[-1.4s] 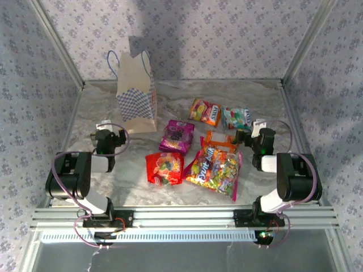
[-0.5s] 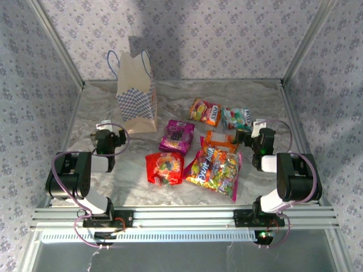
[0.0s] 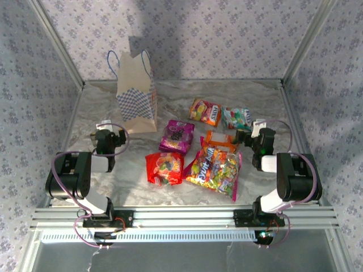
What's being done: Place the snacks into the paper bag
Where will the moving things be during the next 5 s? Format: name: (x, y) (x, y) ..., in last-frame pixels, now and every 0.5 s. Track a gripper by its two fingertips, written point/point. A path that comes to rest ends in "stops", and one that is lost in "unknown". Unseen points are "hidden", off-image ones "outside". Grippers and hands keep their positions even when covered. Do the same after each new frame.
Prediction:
blue checkered paper bag: (137, 94) (137, 94) (137, 94) (137, 94) (137, 94) (137, 94) (137, 94) (137, 94) (138, 95) (136, 103) (134, 114)
robot's left gripper: (99, 133)/(119, 130) (98, 133)/(117, 130) (92, 123)/(112, 118) (80, 107)/(96, 101) (96, 89)/(115, 84) (105, 80)/(121, 75) (112, 82)/(124, 79) (115, 82)/(121, 81) (118, 82)/(118, 82) (116, 92)/(116, 92) (113, 103)/(113, 103)
robot's right gripper: (240, 130)/(259, 130) (242, 128)/(261, 129) (241, 116)/(262, 115) (235, 101)/(257, 98) (229, 109)/(250, 105) (233, 109)/(255, 105) (231, 110)/(253, 106) (230, 110)/(252, 105) (229, 110)/(251, 106) (228, 113)/(249, 108) (225, 115)/(246, 110)

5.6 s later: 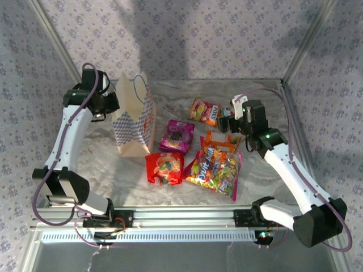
robot's left gripper: (113, 107)/(113, 107) (108, 108)/(115, 105) (106, 108)/(116, 104) (104, 107)/(116, 103) (101, 106)/(113, 102) (101, 107)/(114, 103) (102, 110)/(114, 105) (102, 110)/(114, 105) (101, 111)/(114, 107) stops
robot's right gripper: (221, 118)/(242, 112) (212, 121)/(233, 114) (215, 127)/(236, 119) (218, 127)/(239, 120) (198, 133)/(218, 127) (174, 154)/(190, 147) (167, 164)/(183, 157) (170, 175)/(187, 169) (167, 176)/(185, 170) (170, 172)/(180, 170) (176, 170)/(176, 170)

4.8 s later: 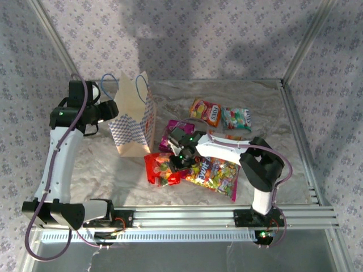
red snack packet: (163, 169) (168, 167) (172, 161) (175, 150) (180, 137) (180, 117) (173, 96) (158, 76) (145, 67) (135, 65) (126, 64)
robot's left gripper: (100, 113)/(113, 109) (99, 113)/(112, 109) (99, 113)/(112, 109) (103, 109)/(115, 105) (109, 104)/(116, 102) (112, 102)/(113, 102) (113, 105)/(115, 104) (116, 107)/(116, 107) stops
robot's right gripper: (174, 171)/(178, 170) (179, 169)/(179, 168) (180, 161)/(180, 161) (184, 156)/(184, 155) (190, 141)/(190, 141) (193, 124)/(193, 124) (188, 103)/(189, 103) (174, 80)/(175, 80) (141, 76)/(142, 76) (131, 75)/(131, 75) (133, 73)/(133, 73)

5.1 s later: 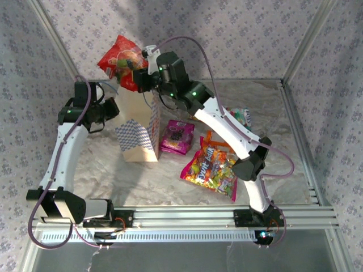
red snack packet: (125, 63) (127, 74) (130, 82) (133, 88) (136, 94) (136, 98) (136, 102) (136, 105) (145, 127) stops
robot's right gripper: (133, 72)/(133, 72) (133, 80)/(133, 80) (140, 91)/(140, 91) (143, 94)/(144, 94) (145, 97)/(146, 96) (149, 96)/(149, 96) (146, 101)/(147, 101) (149, 103)/(149, 102) (142, 103)/(147, 94) (150, 103)/(159, 90) (191, 120)/(207, 107)

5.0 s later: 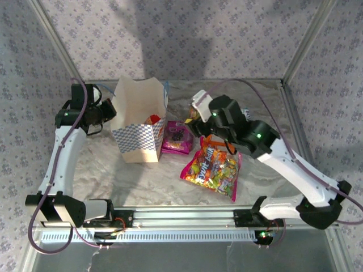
robot's right gripper: (189, 120)/(205, 106) (200, 124)/(218, 114) (200, 120)/(217, 114) (196, 117)/(212, 113) (189, 123)/(204, 120) (187, 127)/(202, 126) (184, 133)/(199, 132) (182, 139)/(197, 138) (179, 142)/(193, 141) (177, 143)/(192, 143) (178, 144)/(189, 144)

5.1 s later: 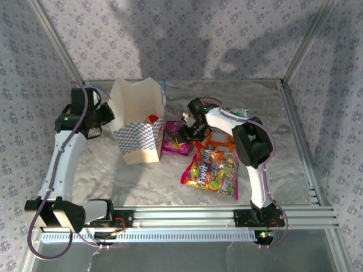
purple snack packet: (176, 139) (184, 134) (193, 125) (202, 117) (205, 109) (205, 105) (204, 101) (201, 95) (198, 87) (196, 78) (185, 78)
robot's right gripper: (179, 144)/(189, 143) (186, 139)/(190, 139) (199, 130)/(203, 130) (203, 122)/(207, 122) (207, 115)/(211, 114) (207, 111)/(212, 110) (206, 108)/(210, 107) (204, 102)/(208, 101) (201, 96)/(206, 94) (199, 88)/(203, 86) (189, 86)/(194, 84)

